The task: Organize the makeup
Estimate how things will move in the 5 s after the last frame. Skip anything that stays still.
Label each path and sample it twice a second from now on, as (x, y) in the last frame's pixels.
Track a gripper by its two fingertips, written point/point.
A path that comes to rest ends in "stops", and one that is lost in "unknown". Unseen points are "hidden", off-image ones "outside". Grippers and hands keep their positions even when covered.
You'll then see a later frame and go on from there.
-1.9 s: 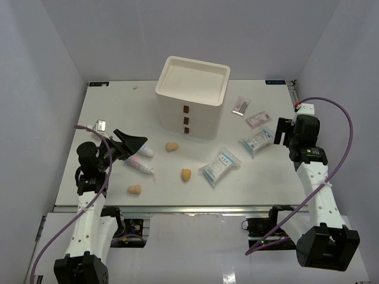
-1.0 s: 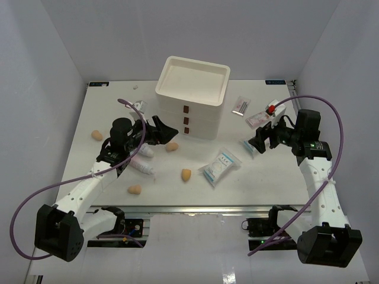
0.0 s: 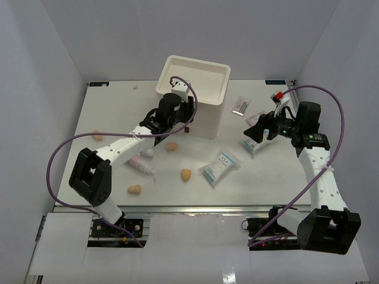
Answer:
top white drawer with brown tab: (190, 99) (190, 101) (183, 116) (182, 119) stops
orange egg-shaped makeup sponge: (186, 175) (186, 175) (186, 175) (186, 175) (186, 175) (186, 175) hidden hidden hidden (185, 166) (198, 121)
robot's left gripper: (184, 108)/(194, 110) (187, 110)/(187, 110) (178, 131)/(178, 131) (171, 134)/(186, 137) (163, 136)/(179, 139) (148, 152)/(163, 149) (129, 160)/(144, 152) (125, 165)/(140, 156) (132, 170)/(146, 161) (138, 174)/(149, 163) (140, 177)/(150, 165)
robot's right gripper: (244, 131)/(257, 124) (245, 130)/(257, 123) (243, 134)/(253, 123) (239, 149)/(244, 131) (231, 177)/(226, 156) (209, 194)/(197, 178) (190, 183)/(183, 170) (186, 179)/(182, 171) (185, 176)/(184, 174) (183, 170)/(183, 169) (198, 116)/(198, 114)

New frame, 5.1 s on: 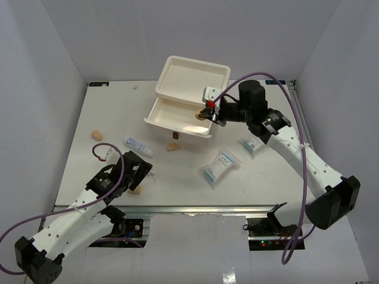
orange egg-shaped makeup sponge: (200, 115) (203, 127) stops
beige gourd-shaped makeup sponge: (134, 189) (134, 189) (134, 189) (135, 192) (137, 180) (159, 110) (178, 102) (191, 125) (191, 128) stops
robot's left gripper: (140, 178)/(151, 165) (139, 180)/(150, 167) (137, 188)/(146, 175) (134, 194)/(140, 185) (138, 187)/(138, 186) (161, 112)/(161, 111) (178, 106)/(181, 105) (171, 107)/(181, 101) (128, 123)/(139, 116) (116, 138)/(126, 130) (116, 141)/(126, 132)
robot's right gripper: (199, 115)/(199, 113) (197, 120)/(201, 106) (220, 111)/(225, 97) (235, 124)/(241, 113) (235, 124)/(241, 113) (233, 137)/(237, 123) (224, 150)/(225, 134) (207, 162)/(202, 146) (181, 171)/(176, 159) (173, 157)/(169, 144) (170, 154)/(167, 145)

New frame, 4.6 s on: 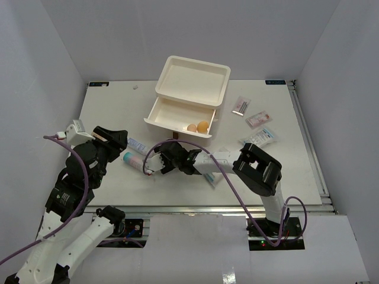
beige gourd-shaped makeup sponge: hidden hidden hidden (180, 157) (178, 156) hidden hidden hidden (178, 149) (192, 117) (187, 120)
robot's left gripper: (115, 139)/(126, 130) (116, 141)/(126, 132) (120, 145)/(130, 136) (129, 148)/(139, 139) (130, 152)/(140, 143) (130, 153)/(139, 144) (129, 155)/(137, 146) (129, 155)/(139, 145) (132, 153)/(142, 144) (135, 144)/(146, 135) (119, 138)/(127, 126)
robot's right gripper: (172, 156)/(168, 143) (170, 152)/(168, 147) (172, 165)/(172, 165) (187, 180)/(182, 168) (191, 182)/(181, 167) (182, 169)/(174, 155) (177, 158)/(174, 152) (177, 163)/(176, 162) (176, 159)/(176, 158) (192, 113)/(192, 112) (192, 113)/(196, 100)

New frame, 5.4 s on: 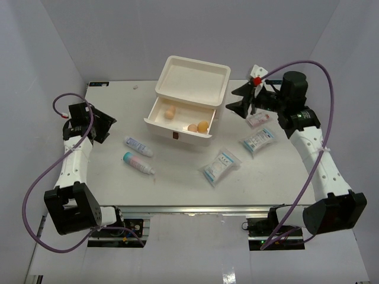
top white drawer with brown tab: (182, 120) (182, 120) (182, 120) (182, 120) (182, 120) (182, 120) (182, 120) (182, 120) (182, 120) (182, 120) (188, 106)
orange egg-shaped makeup sponge: (203, 127) (203, 127) (203, 127) (203, 127) (203, 127) (203, 127) (203, 127) (203, 127) (203, 127) (203, 127) (207, 116)
beige gourd-shaped makeup sponge: (192, 128) (192, 128) (192, 128) (192, 128) (192, 128) (192, 128) (192, 128) (192, 128) (192, 128) (192, 128) (196, 118)
beige gourd-shaped makeup sponge: (170, 112) (167, 110) (167, 110) (167, 110) (167, 110) (167, 110) hidden (167, 110) (167, 110) (167, 110) (171, 102)
beige gourd-shaped makeup sponge: hidden (97, 135) (97, 135) (104, 124) (127, 103) (170, 104) (184, 110) (189, 116) (183, 124) (183, 124) (187, 113)
robot's left gripper: (108, 133)/(114, 120) (95, 127)/(104, 116) (94, 137)/(103, 129) (100, 134)/(100, 134) (127, 100)/(127, 100) (178, 107)/(178, 107) (177, 108)/(187, 102) (167, 116)/(171, 115) (171, 151)/(173, 150) (178, 140)/(179, 140) (185, 119)/(187, 118)
robot's right gripper: (225, 105)/(231, 92) (237, 123)/(243, 112) (238, 124)/(245, 114) (240, 124)/(246, 113) (240, 126)/(247, 116) (246, 127)/(254, 117) (246, 127)/(253, 116) (220, 110)/(228, 94) (197, 103)/(206, 87) (197, 104)/(200, 96) (196, 105)/(197, 100)

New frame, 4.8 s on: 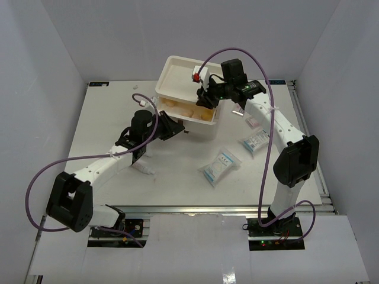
top white drawer with brown tab: (187, 109) (191, 101) stops
middle white drawer with brown tab: (189, 112) (190, 111) (191, 111) (191, 111) (191, 111) (191, 113) (186, 122) (182, 128) stops
robot's left gripper: (182, 128)/(183, 127) (189, 110)/(191, 109) (184, 112)/(192, 110) (175, 133)/(187, 130) (181, 116)/(191, 116) (188, 117)/(188, 117) (176, 139)/(177, 139) (167, 138)/(179, 138) (157, 145)/(171, 145) (156, 152)/(169, 149) (156, 152)/(169, 149)
robot's right gripper: (196, 104)/(198, 99) (196, 105)/(197, 100) (198, 104)/(203, 92) (245, 108)/(253, 95) (250, 122)/(258, 113) (249, 124)/(257, 115) (248, 133)/(255, 124) (248, 138)/(256, 129) (233, 175)/(228, 157) (231, 169)/(226, 154) (247, 129)/(253, 115)

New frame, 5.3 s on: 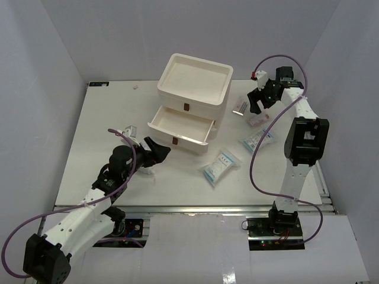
pink clear eyelash case: (258, 120) (258, 120) (258, 120) (258, 120) (258, 121) (258, 121) (257, 116) (246, 107) (207, 110) (198, 126) (195, 133)
robot's left gripper: (156, 152)/(169, 148) (157, 151)/(171, 147) (155, 151)/(169, 147) (155, 153)/(169, 149) (155, 153)/(169, 149) (155, 153)/(168, 148) (155, 153)/(168, 148) (154, 152)/(168, 148) (153, 150)/(167, 146) (148, 149)/(161, 145) (149, 150)/(162, 146)
robot's right gripper: (251, 111)/(263, 102) (252, 116)/(268, 118) (252, 115)/(268, 121) (251, 116)/(267, 123) (253, 117)/(268, 124) (255, 118)/(266, 122) (252, 114)/(263, 116) (249, 101)/(259, 97) (197, 120)/(199, 104) (183, 128)/(186, 111) (187, 118)/(192, 97)

